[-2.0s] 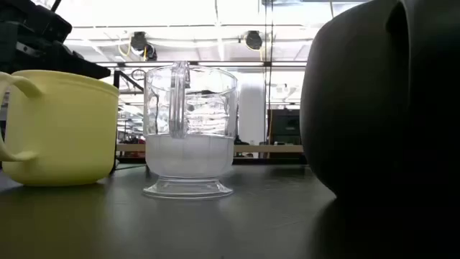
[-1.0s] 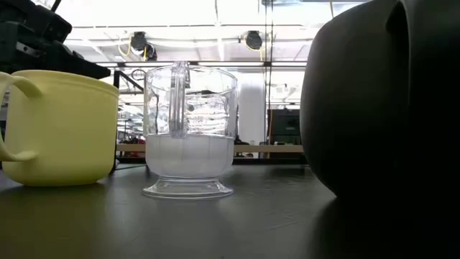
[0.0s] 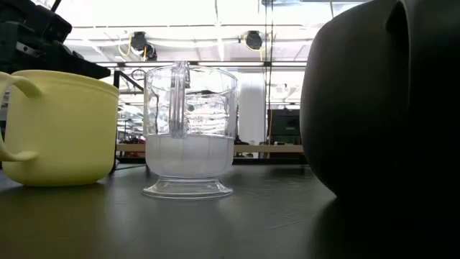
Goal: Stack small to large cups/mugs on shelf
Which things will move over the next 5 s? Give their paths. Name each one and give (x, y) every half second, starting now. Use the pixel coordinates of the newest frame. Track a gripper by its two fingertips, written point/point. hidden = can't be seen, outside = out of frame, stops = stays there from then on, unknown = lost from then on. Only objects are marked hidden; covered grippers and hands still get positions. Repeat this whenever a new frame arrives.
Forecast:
left gripper: (110, 72)/(105, 76) (110, 72)/(105, 76) (110, 72)/(105, 76) (110, 72)/(105, 76) (110, 72)/(105, 76) (110, 71)/(105, 75) (111, 68)/(103, 75) (111, 58)/(94, 78) (105, 35)/(89, 73) (100, 22)/(88, 69) (101, 23)/(88, 69)

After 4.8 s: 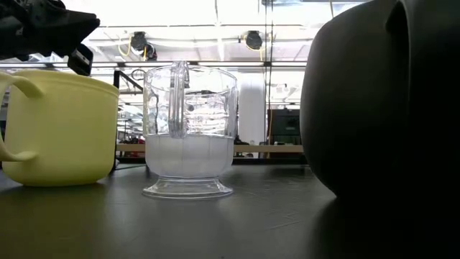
large black mug: (392, 101) (392, 101) (392, 101) (392, 101) (392, 101) (392, 101) (392, 101) (392, 101) (394, 100) (399, 98) (391, 90)
left gripper: (100, 22)/(88, 68) (103, 24)/(88, 69) (106, 28)/(88, 71) (108, 32)/(88, 73) (108, 36)/(88, 75) (107, 38)/(88, 76) stops
right gripper: outside outside outside outside (349, 39)/(328, 54) (358, 37)/(332, 54) (363, 37)/(337, 53) (363, 39)/(345, 51) (359, 44)/(349, 50) (359, 49)/(352, 53) (354, 43)/(347, 46)

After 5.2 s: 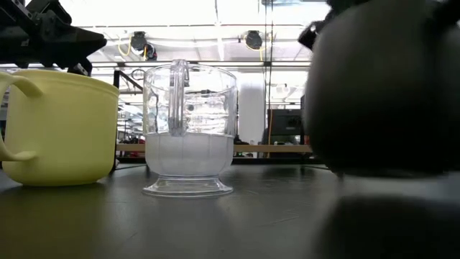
large black mug: (384, 86) (359, 59) (334, 31) (304, 21) (266, 39) (228, 57) (205, 80) (213, 95) (220, 108) (223, 116) (221, 116)
right gripper: (349, 37)/(343, 41) outside outside outside outside outside (219, 68)/(216, 65) (225, 82)/(222, 80) (229, 95)/(226, 93) (229, 102)/(226, 100) (228, 101)/(225, 99)

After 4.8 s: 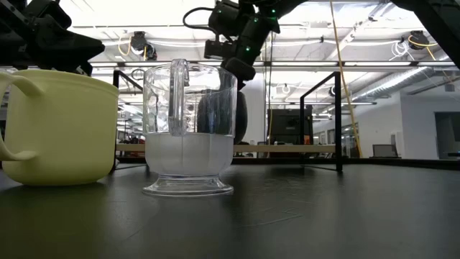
large black mug: (222, 116) (220, 116) (218, 116) (230, 116) stops
wooden shelf with black metal frame: (227, 137) (224, 137) (221, 137) (237, 137) stops
right gripper: (229, 101)/(225, 99) (228, 101)/(224, 99) (227, 101)/(223, 99) (238, 101)/(235, 99) (243, 101)/(237, 99) (240, 97)/(231, 94) (226, 83)/(217, 89) (224, 55)/(229, 45) outside outside outside

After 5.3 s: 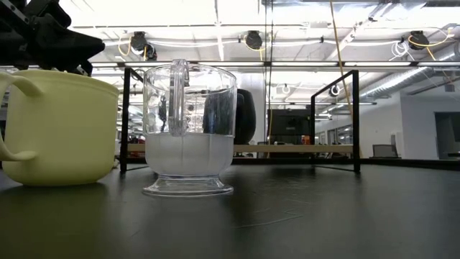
left gripper: (104, 45)/(88, 79) (104, 45)/(88, 79) (103, 45)/(88, 79) (103, 45)/(88, 79) (103, 45)/(88, 79) (103, 45)/(88, 79) (107, 35)/(87, 75) (117, 25)/(91, 70) (148, 22)/(118, 58) (180, 19)/(145, 46) (209, 21)/(171, 40)
right gripper: outside (378, 30)/(394, 4) (381, 41)/(394, 10) (385, 59)/(395, 20) (387, 64)/(397, 24) (389, 66)/(400, 23) (389, 67)/(400, 24) (389, 68)/(400, 25) stops

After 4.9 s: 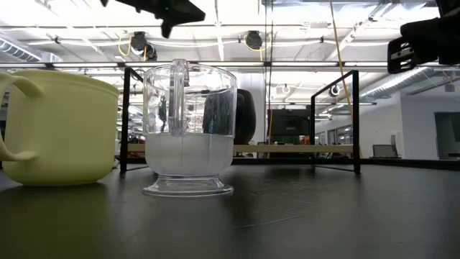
left gripper: (205, 16)/(166, 37) (224, 42)/(189, 55) (229, 60)/(198, 60) (228, 72)/(202, 64) (224, 81)/(208, 75) (224, 89)/(215, 86) (222, 93)/(215, 90) (220, 99)/(214, 96) stops
right gripper: (389, 69)/(400, 29) (389, 70)/(400, 29) (389, 71)/(401, 32) (389, 73)/(401, 35) (390, 75)/(401, 37) (390, 75)/(401, 39) (390, 77)/(402, 43) stops

